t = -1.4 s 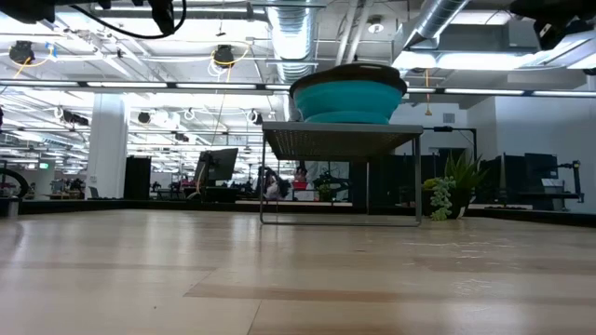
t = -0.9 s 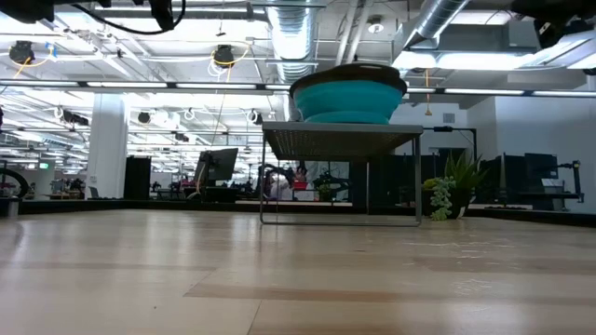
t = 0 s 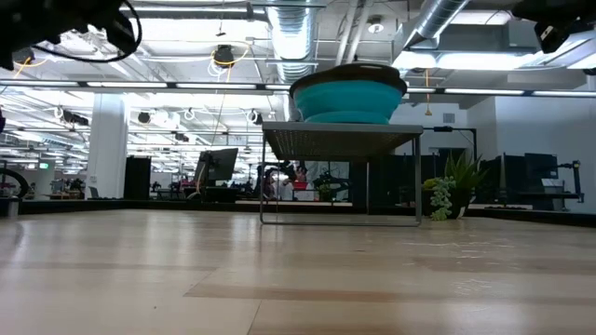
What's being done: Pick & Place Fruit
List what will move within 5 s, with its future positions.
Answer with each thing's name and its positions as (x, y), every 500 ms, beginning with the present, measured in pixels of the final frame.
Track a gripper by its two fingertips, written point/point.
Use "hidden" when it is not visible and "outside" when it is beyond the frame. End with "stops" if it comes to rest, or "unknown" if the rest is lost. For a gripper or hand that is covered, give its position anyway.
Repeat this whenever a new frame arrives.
robot's left gripper: outside outside (136, 9)/(135, 9) (146, 45)/(145, 45) stops
robot's right gripper: (515, 12)/(515, 12) (515, 14)/(515, 14) (516, 17)/(516, 17) (516, 16)/(516, 16) (527, 7)/(527, 7) (514, 26)/(514, 26) outside (517, 3)/(517, 3) (522, 37)/(522, 37) (541, 48)/(541, 48) (541, 48)/(541, 48)

